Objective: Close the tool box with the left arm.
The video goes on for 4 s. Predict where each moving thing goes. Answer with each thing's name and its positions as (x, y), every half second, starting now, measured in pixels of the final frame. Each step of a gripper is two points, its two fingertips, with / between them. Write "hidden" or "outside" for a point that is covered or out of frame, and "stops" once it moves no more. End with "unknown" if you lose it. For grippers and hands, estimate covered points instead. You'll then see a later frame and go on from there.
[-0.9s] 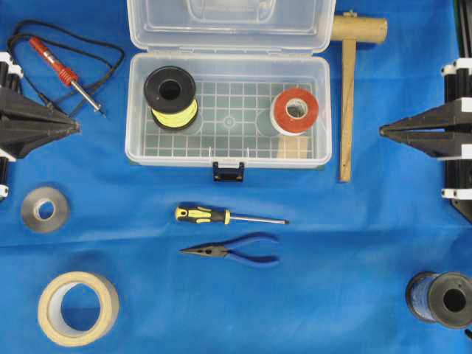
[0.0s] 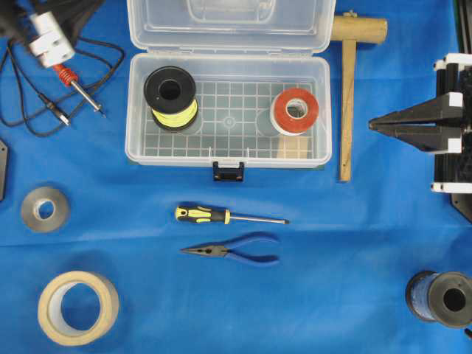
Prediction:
clear plastic toolbox lid: (231, 24) (231, 24) (231, 24) (231, 24) (233, 35) (237, 63) (235, 78) (232, 88) (229, 99)
robot's left gripper: outside outside outside outside outside/(213, 12) (178, 59)/(190, 115) (150, 173)/(143, 232) (97, 118)/(85, 187) (37, 107)/(30, 168)
robot's right gripper: (409, 114)/(409, 104) (403, 114)/(402, 104) (401, 115)/(401, 105) (400, 108)/(400, 99) (399, 108)/(399, 99) (400, 108)/(400, 99) (398, 109)/(398, 100) (404, 107)/(403, 98) (410, 105)/(410, 95)

